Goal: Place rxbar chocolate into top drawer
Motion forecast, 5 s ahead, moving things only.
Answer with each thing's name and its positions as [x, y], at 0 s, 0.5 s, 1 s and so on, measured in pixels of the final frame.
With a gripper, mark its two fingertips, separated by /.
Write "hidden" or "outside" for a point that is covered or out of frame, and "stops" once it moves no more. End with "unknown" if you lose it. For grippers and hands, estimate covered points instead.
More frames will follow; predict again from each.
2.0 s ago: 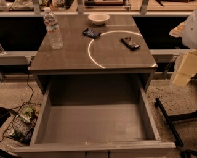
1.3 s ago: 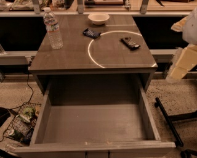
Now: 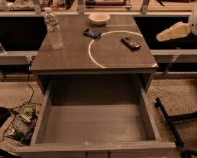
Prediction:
robot gripper: [158, 37]/[195, 10] [152, 33]/[188, 9] [150, 33]/[185, 10] [142, 35]/[173, 15] [135, 37]/[164, 19] [131, 40]/[158, 23] [128, 43]/[153, 26] [125, 44]/[149, 28] [123, 46]/[145, 31] [121, 49]/[142, 34] [119, 50]/[140, 37]

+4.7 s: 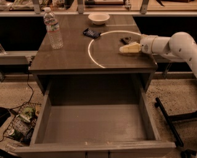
black chocolate RXBAR: [131, 44] [131, 44] [131, 44] [128, 43] [127, 43] [127, 43] [127, 43] [127, 43] [128, 34] [129, 21] [127, 21]
robot gripper: [120, 49]/[142, 35] [119, 51]/[140, 37] [118, 51]/[137, 39] [121, 46]/[130, 40] [123, 45]/[128, 40] [123, 45]/[128, 40] [123, 45]/[128, 40] [123, 45]/[128, 40] [123, 37]/[129, 30] [124, 24]/[131, 15] [123, 25]/[129, 15]

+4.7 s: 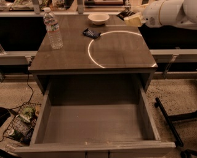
black chocolate RXBAR: [129, 16] [126, 23] [123, 30] [119, 42] [112, 64] [109, 67] [102, 77] [88, 92] [76, 104] [69, 110] [66, 113]
robot gripper: [125, 20]/[131, 10] [122, 28]/[128, 17] [119, 35]/[125, 24] [115, 48]/[120, 36] [109, 69]/[113, 58] [106, 72]/[110, 61] [98, 83]/[102, 71] [84, 98]/[88, 86] [72, 110]/[76, 98] [66, 117]/[69, 104] [63, 119]/[66, 106]

